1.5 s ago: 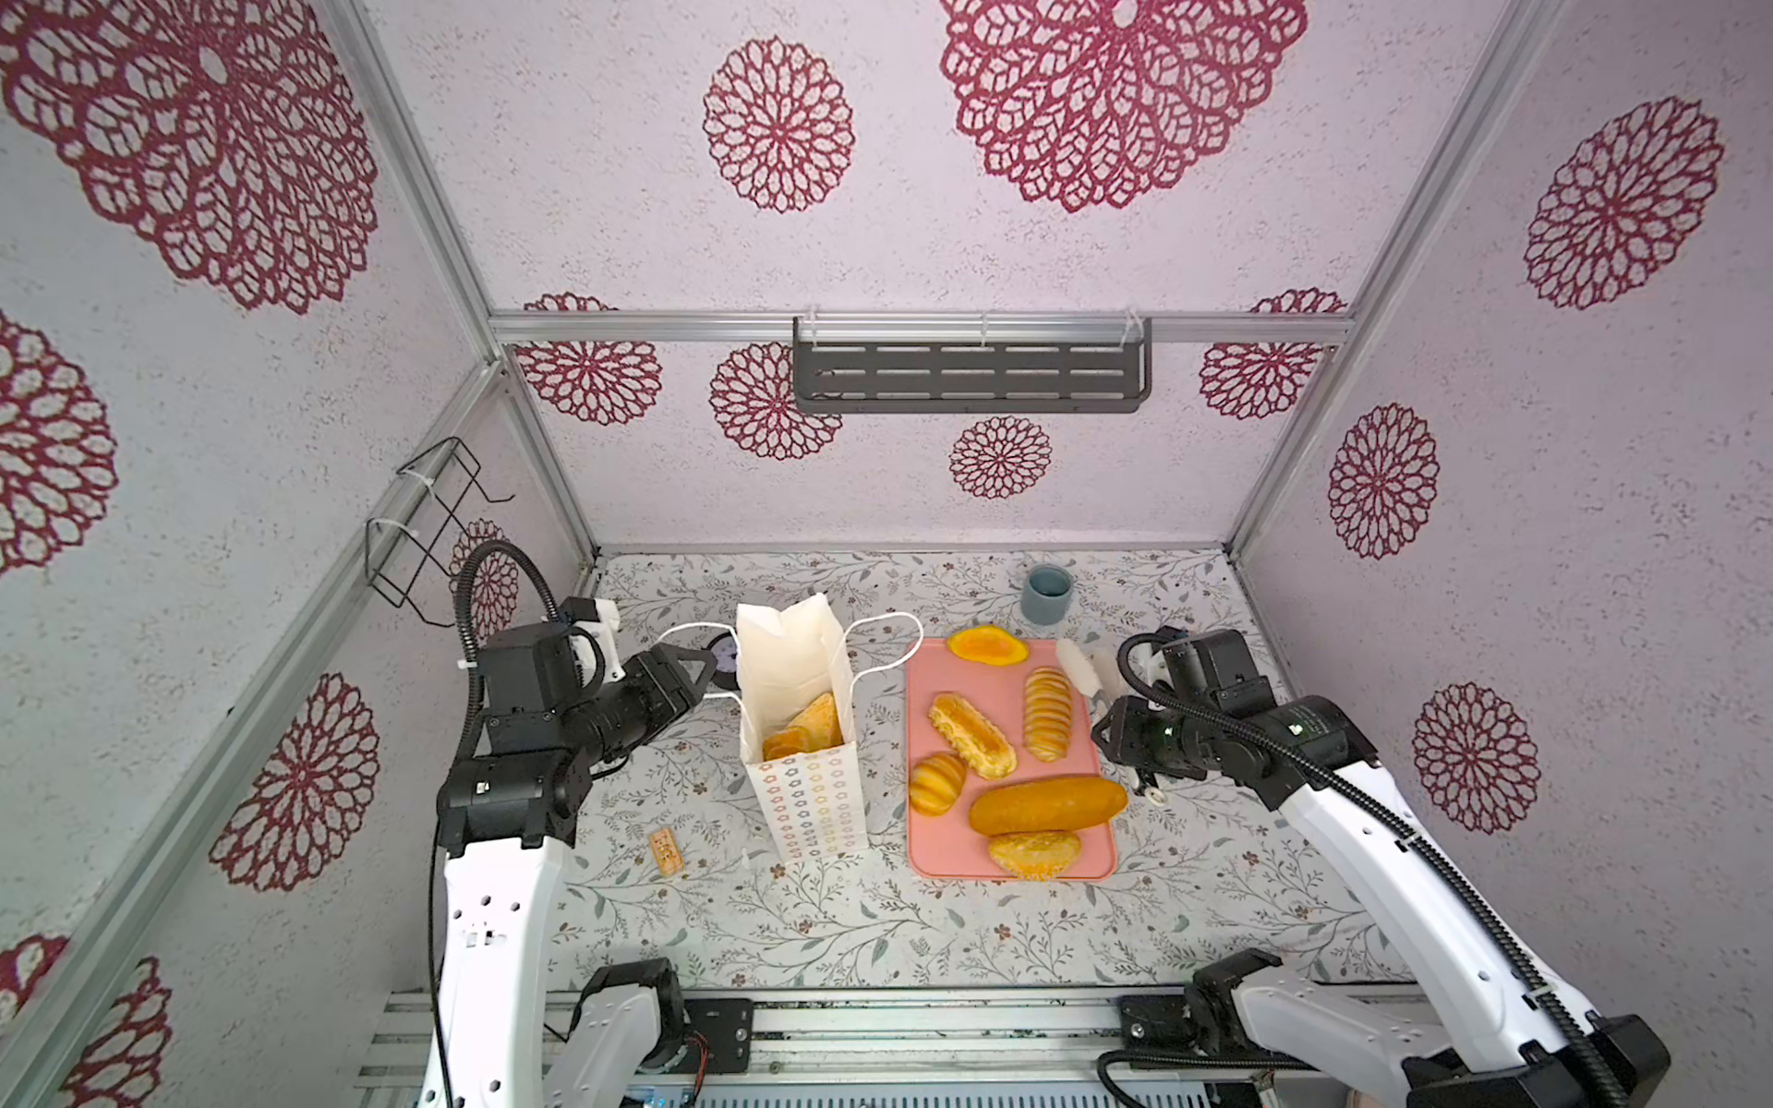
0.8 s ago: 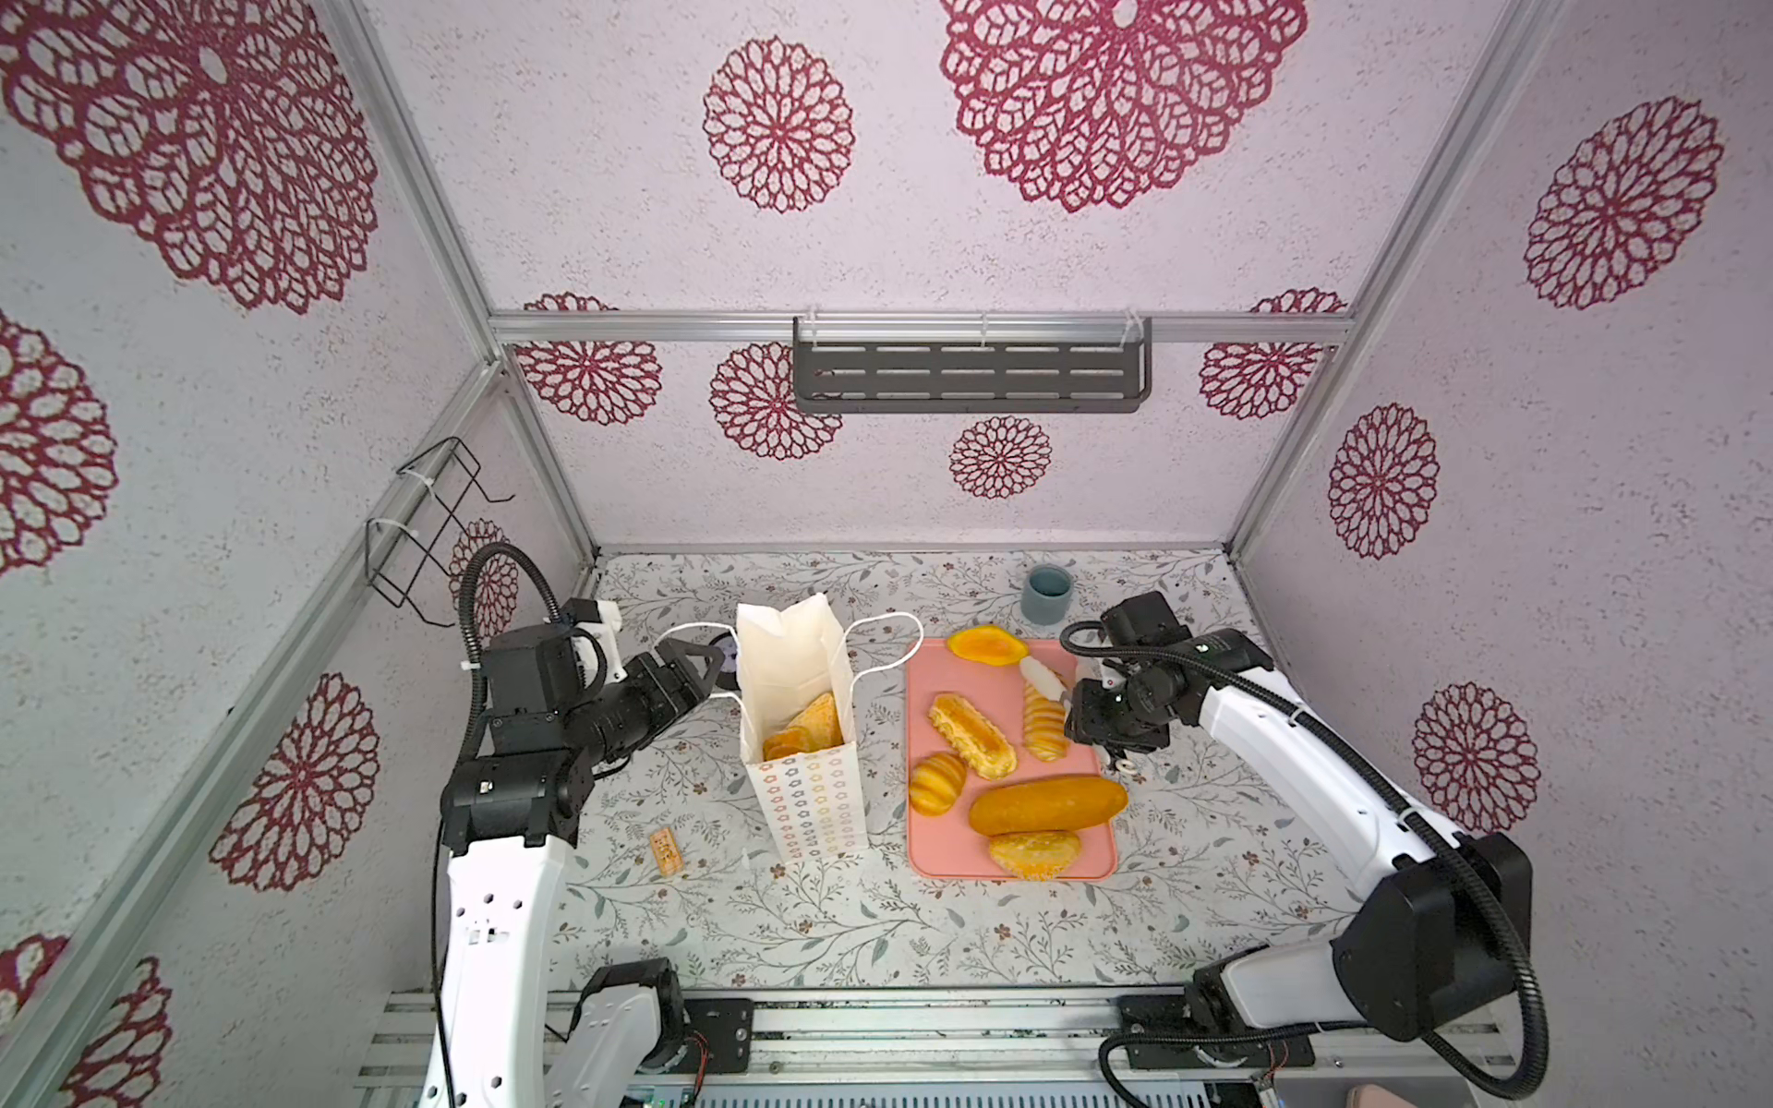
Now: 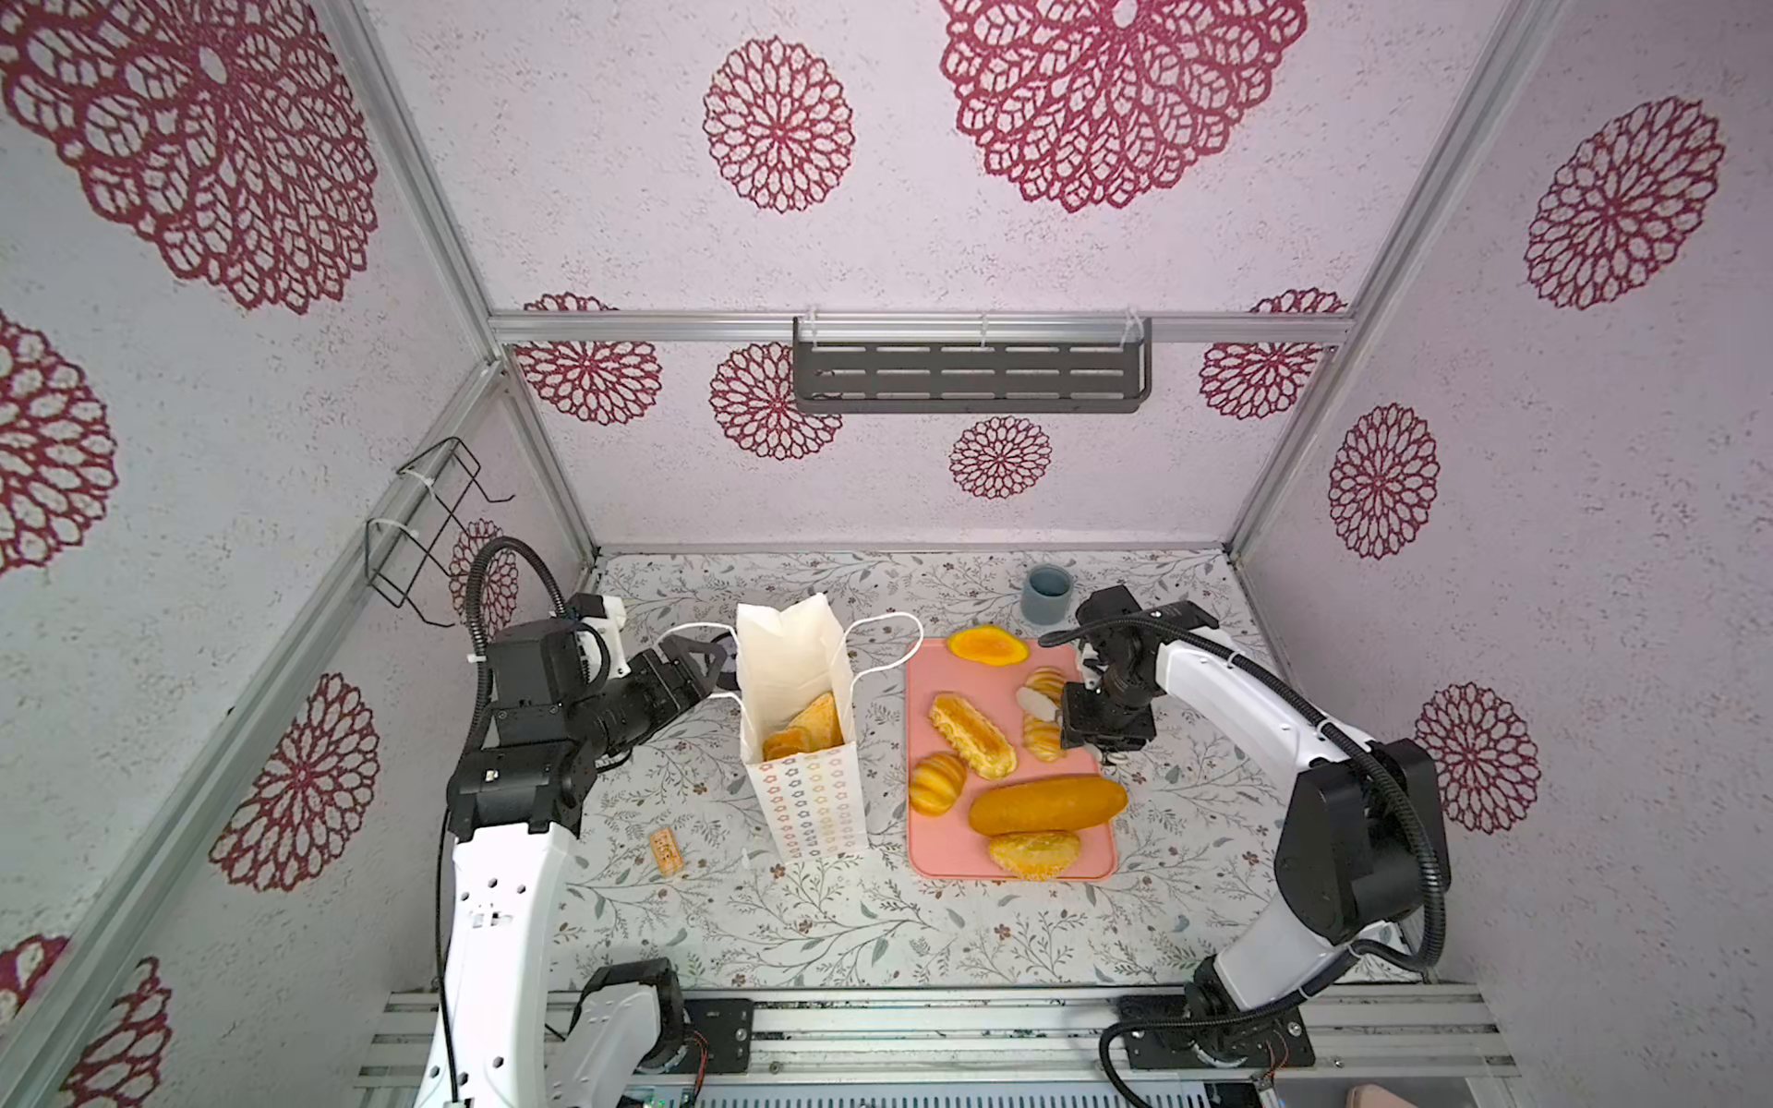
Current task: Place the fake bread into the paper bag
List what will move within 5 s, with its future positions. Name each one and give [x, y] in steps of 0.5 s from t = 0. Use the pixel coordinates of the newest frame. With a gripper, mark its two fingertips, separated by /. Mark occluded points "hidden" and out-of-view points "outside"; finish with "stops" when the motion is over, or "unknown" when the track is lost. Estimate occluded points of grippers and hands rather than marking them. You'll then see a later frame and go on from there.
ridged spiral bread: [1044, 715] [1043, 709] [1042, 704] [1040, 681] [1030, 643] [1006, 574] [913, 537] [842, 574] [815, 613] [807, 637] [798, 664]
white-tipped tongs: [1069, 726] [1070, 720] [1072, 715] [1075, 697] [1072, 670] [1060, 620] [984, 596] [919, 625] [889, 655] [873, 672] [887, 670]
robot's right gripper: [1067, 745]/[1101, 749] [1066, 748]/[1099, 750] [1069, 741]/[1091, 742] [1070, 716]/[1089, 719] [1063, 694]/[1079, 699] [1049, 644]/[1062, 649] [978, 610]/[988, 613] [903, 664]/[915, 664] [893, 689]/[908, 686] [864, 716]/[879, 712] [863, 716]/[894, 707]

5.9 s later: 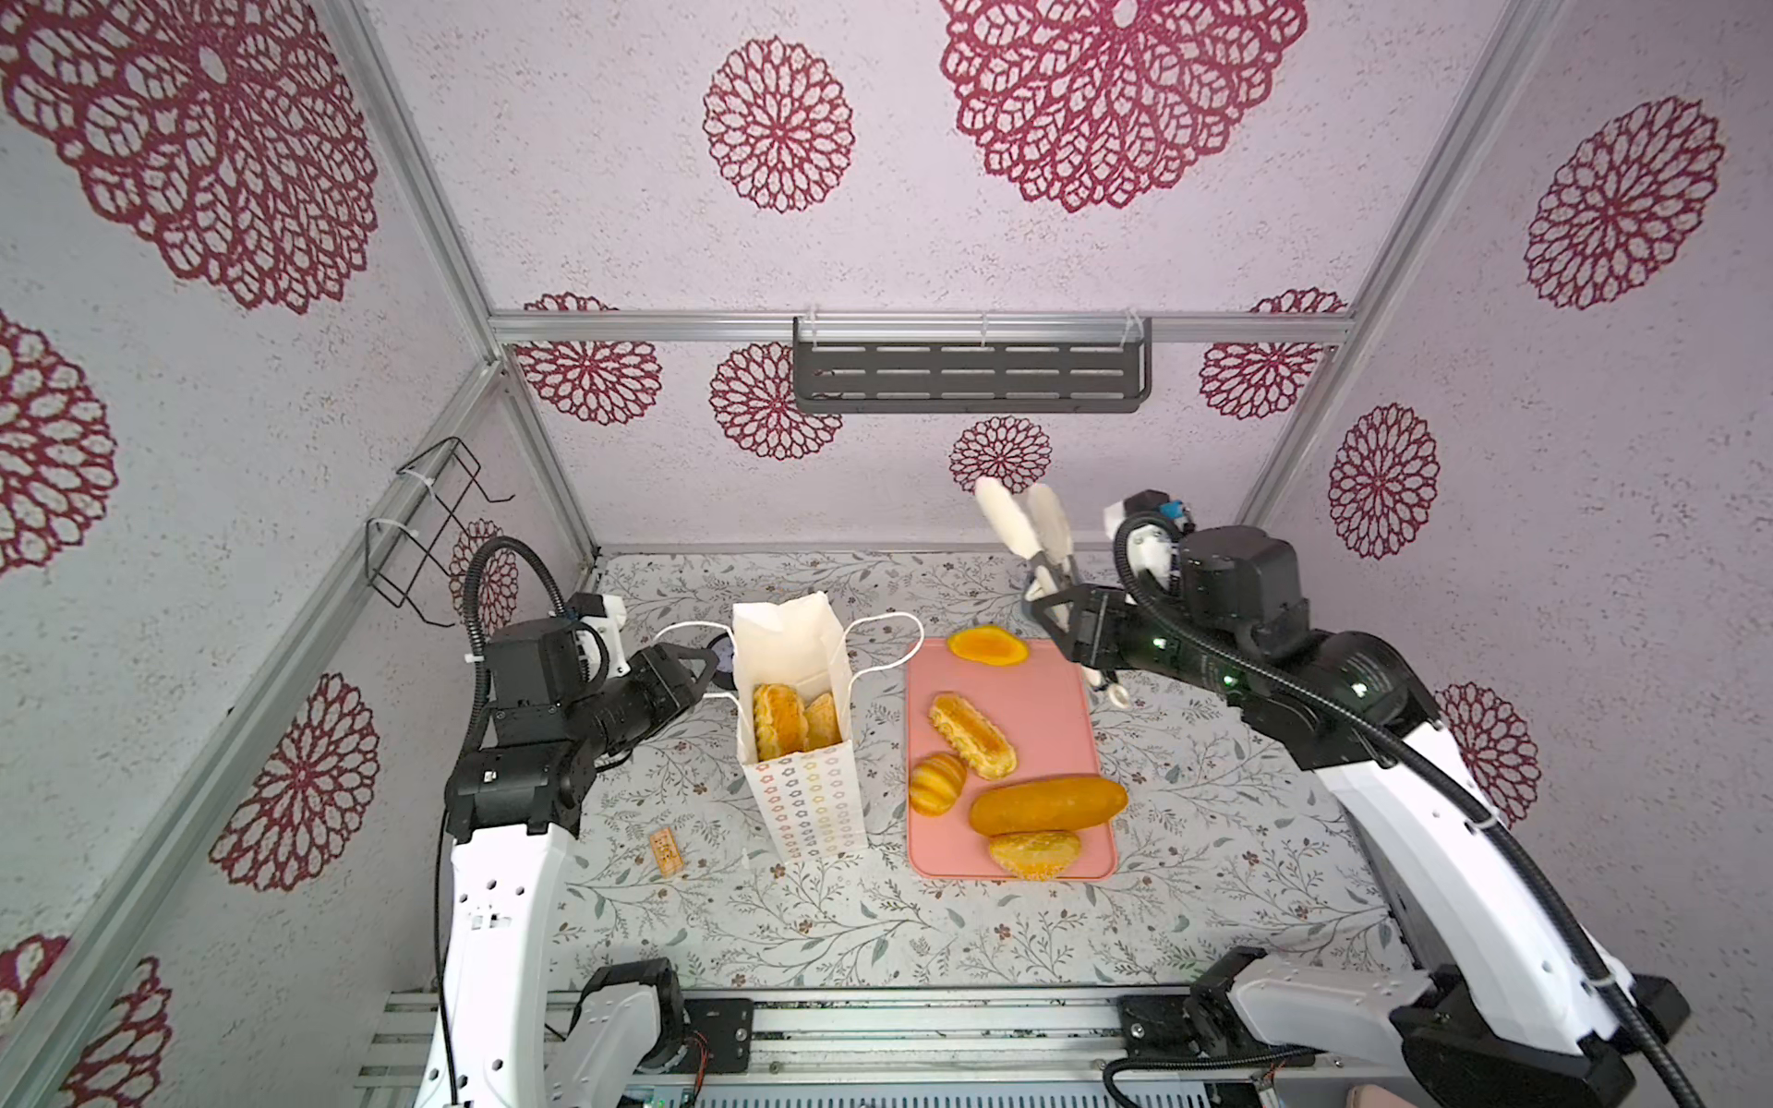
braided bread: [972, 734] [972, 734] [972, 734] [978, 733] [983, 731] [997, 723] [997, 690] [991, 645] [965, 588] [901, 553] [806, 627]
white-tipped tongs: [1053, 579] [1054, 662] [1019, 737] [1011, 735] [1003, 734] [1022, 723] [1031, 701] [1035, 671] [1023, 622] [969, 593] [875, 643]
robot's right gripper: [1036, 611]/[1066, 613] [1040, 727]/[1070, 732] [1018, 761]/[1052, 757] [1000, 762]/[1036, 752] [1007, 754]/[1034, 745] [1025, 744]/[1044, 740] [1028, 721]/[1046, 719] [1031, 690]/[1047, 689] [1019, 649]/[1033, 649] [954, 618]/[963, 616] [870, 682]/[882, 679]

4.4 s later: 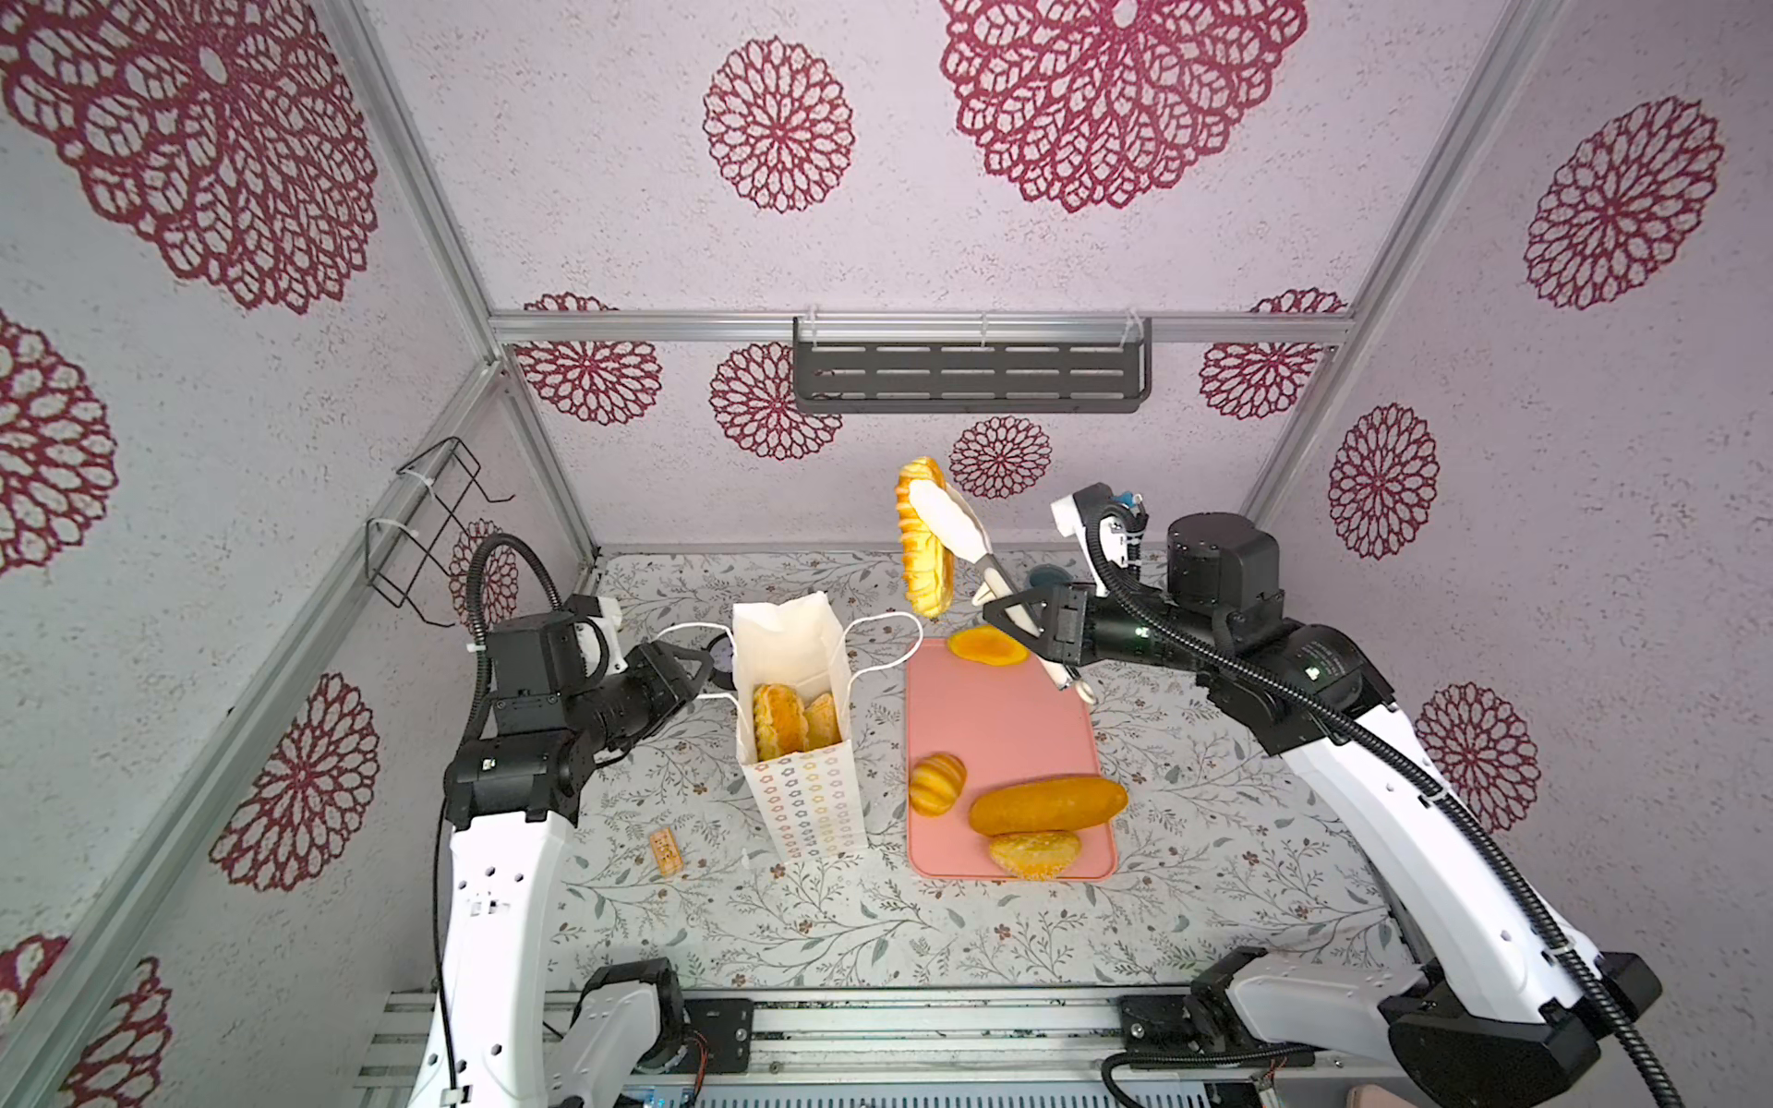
braided bread: [925, 537] [806, 615] [803, 673] [809, 715] stops
white-tipped tongs: [992, 582] [878, 640] [864, 656] [892, 620] [1075, 637] [1080, 690] [1065, 688] [1055, 676] [1041, 669] stops
robot's right gripper: [981, 612]/[991, 612] [874, 674]/[886, 671] [862, 694]/[886, 688] [891, 651]/[917, 645] [1061, 663]/[1088, 669] [1063, 711]/[1088, 720] [1052, 718]/[1077, 727] [1049, 697]/[1077, 704] [1037, 687]/[1067, 691] [1025, 684]/[1049, 688] [1033, 713]/[1047, 715]

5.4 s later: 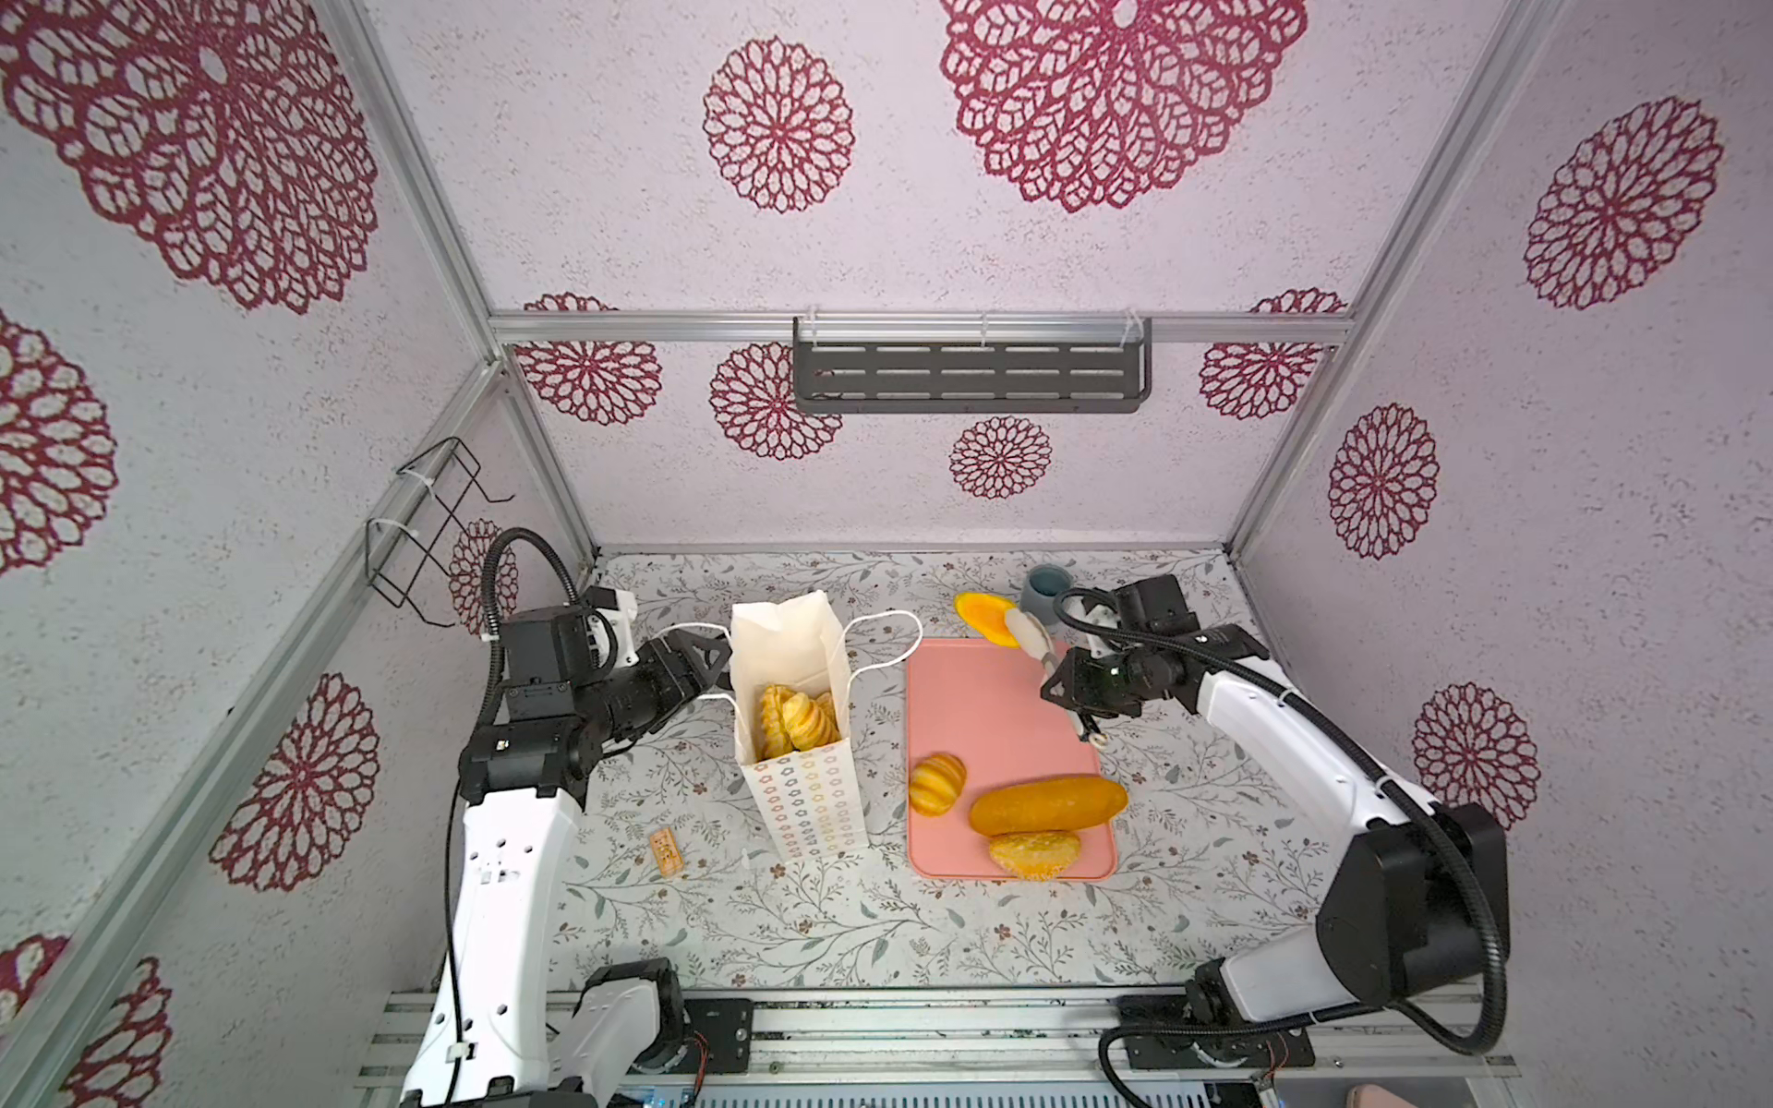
flat oval yellow bread: [992, 618] [934, 562] [822, 590] [791, 633] [792, 682] stops
white-tipped tongs: [1055, 668] [1016, 634] [930, 657] [898, 688] [890, 695] [931, 666] [1059, 710] [1127, 778] [1135, 808] [1132, 824] [1119, 815]
robot's left gripper: [696, 677]/[728, 649] [703, 672]/[718, 659] [693, 683]/[718, 663] [687, 684]/[703, 672] [696, 677]/[698, 675] [689, 679]/[709, 663] [682, 681]/[723, 649] stops
robot's right gripper: [1046, 693]/[1059, 696] [1039, 649]/[1053, 651] [915, 690]/[932, 684] [900, 724]/[917, 715] [892, 729]/[921, 714] [914, 703]/[943, 691] [1069, 722]/[1098, 723] [1110, 813]/[1141, 825] [1112, 823]/[1136, 847] [1104, 833]/[1126, 866] [1090, 822]/[1111, 861]

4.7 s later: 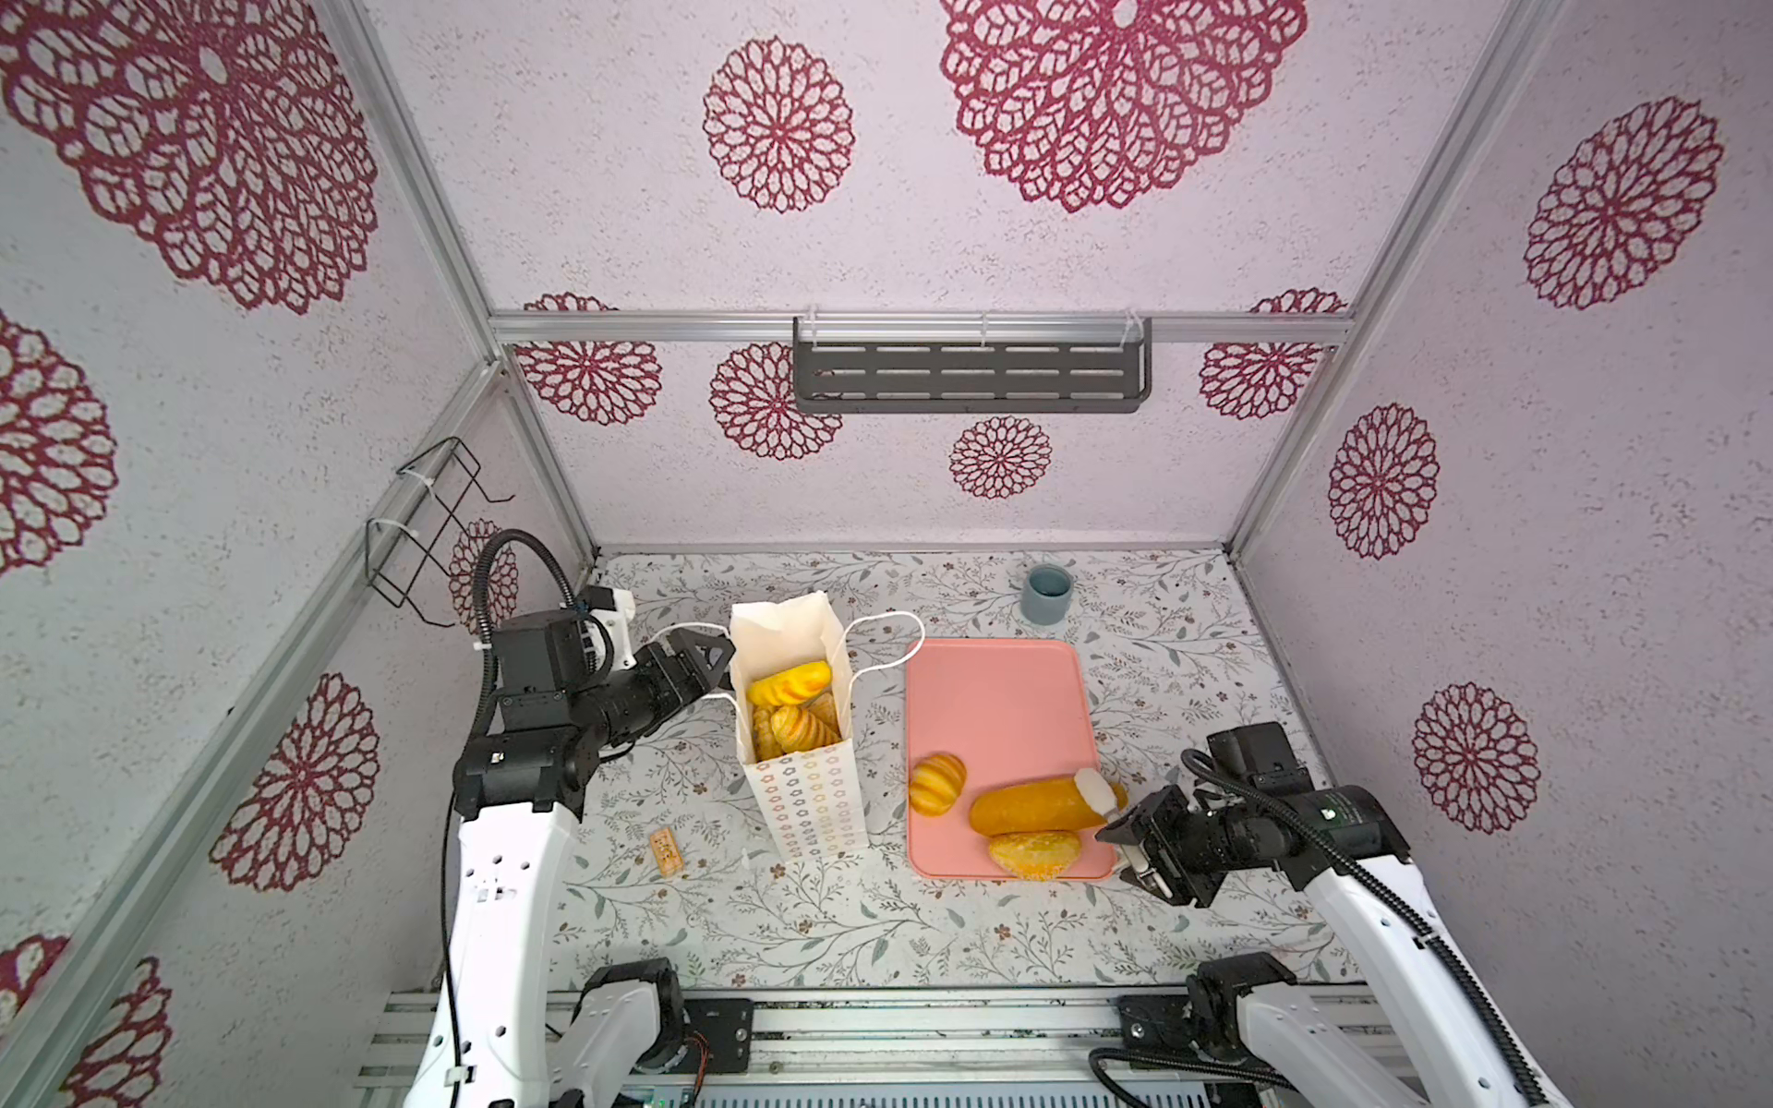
long orange loaf: [1047, 803] [1044, 803] [1044, 801] [1042, 795] [1042, 765] [1059, 703] [1061, 604] [1015, 521] [875, 542] [800, 637] [806, 684]
white-tipped tongs: [1130, 828] [1114, 809] [1108, 809] [1108, 809] [1105, 787] [1116, 731] [1112, 640] [1080, 571] [961, 587] [891, 657] [888, 678]
robot's right gripper: [1099, 838]/[1120, 874] [1087, 819]/[1108, 858] [1080, 817]/[1098, 854] [1079, 815]/[1090, 840] [1078, 790]/[1087, 811] [1090, 741]/[1100, 758] [1093, 663]/[1107, 672] [1058, 592]/[1074, 596] [937, 612]/[951, 609] [893, 687]/[908, 678] [888, 716]/[915, 701]

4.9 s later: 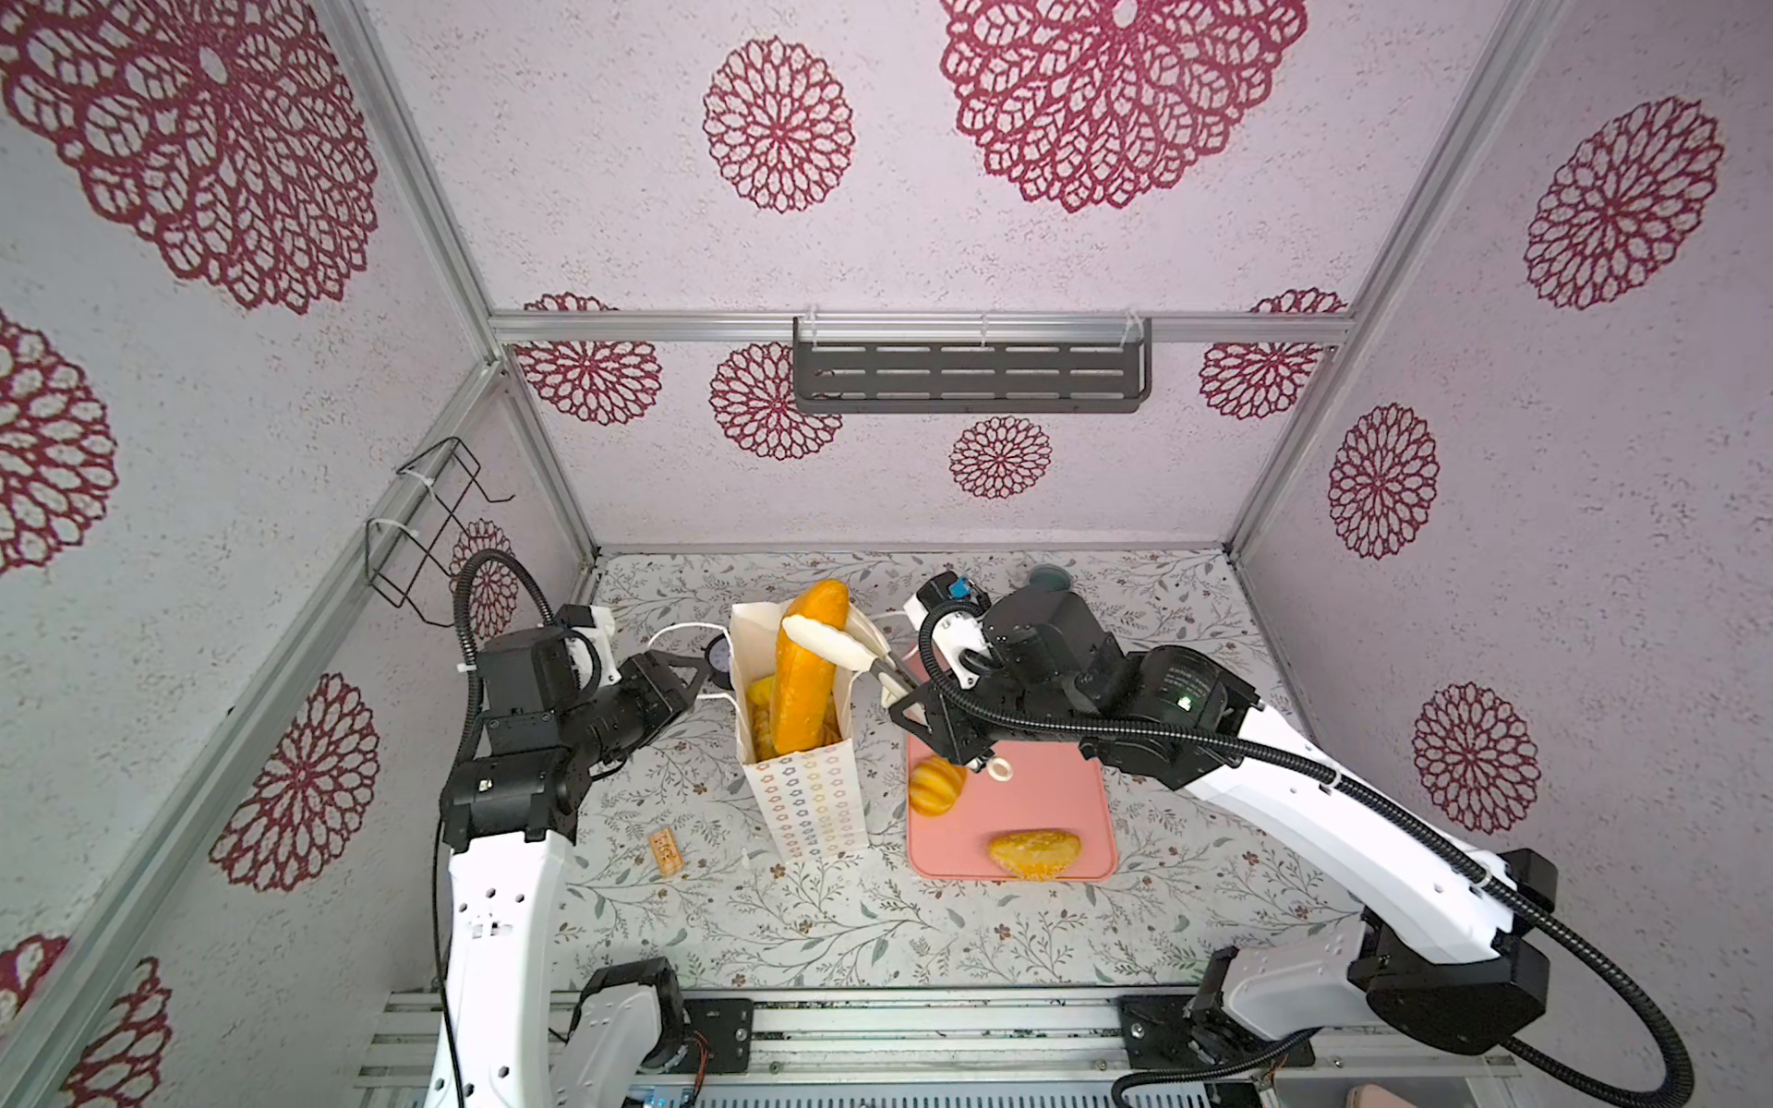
long orange loaf: [806, 668] [804, 743] [819, 748] stops
crusty oval roll: [1033, 850] [1033, 850] [1033, 850] [1033, 850] [1033, 850] [1033, 850] [1033, 850] [1030, 852] [1028, 853] [1025, 837] [1028, 781]
white-tipped tongs: [889, 681] [888, 666] [948, 643] [1031, 655] [1098, 742] [1110, 825] [1110, 878] [1093, 876] [1081, 875] [1078, 859] [1078, 806]
robot's right gripper: [893, 714]/[913, 703] [884, 712]/[918, 692] [925, 687]/[959, 672] [1027, 676]/[1058, 676] [1088, 783]/[1121, 792] [1106, 872]/[1139, 888] [1089, 910]/[1117, 937] [1068, 894]/[1094, 923] [1061, 899]/[1081, 923] [1056, 887]/[1069, 903] [1059, 826]/[1073, 839]

